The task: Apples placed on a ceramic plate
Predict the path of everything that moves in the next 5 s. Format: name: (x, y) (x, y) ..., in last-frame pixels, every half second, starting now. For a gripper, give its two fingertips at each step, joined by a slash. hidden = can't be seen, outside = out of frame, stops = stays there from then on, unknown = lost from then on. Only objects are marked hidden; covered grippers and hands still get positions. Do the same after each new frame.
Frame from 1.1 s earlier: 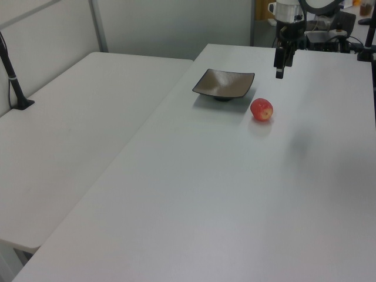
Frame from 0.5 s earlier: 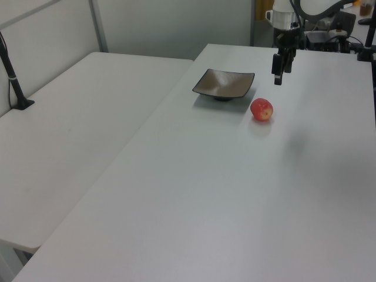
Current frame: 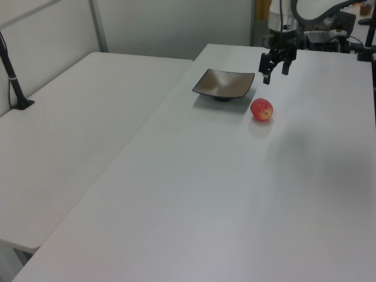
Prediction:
red apple: (261, 110) (261, 110) (261, 110) (259, 106) (250, 90) (245, 69) (238, 79) (221, 74) (226, 81) (228, 79) (221, 81)
gripper: (284, 75)/(266, 84) (277, 88)/(256, 93) (271, 101)/(250, 106) (270, 109)/(251, 114) (258, 95)/(243, 98) (252, 70)/(237, 71) (246, 79)/(229, 79) (247, 77)/(227, 78) (254, 74)/(234, 77) (278, 69)/(263, 79) (290, 66)/(280, 78)

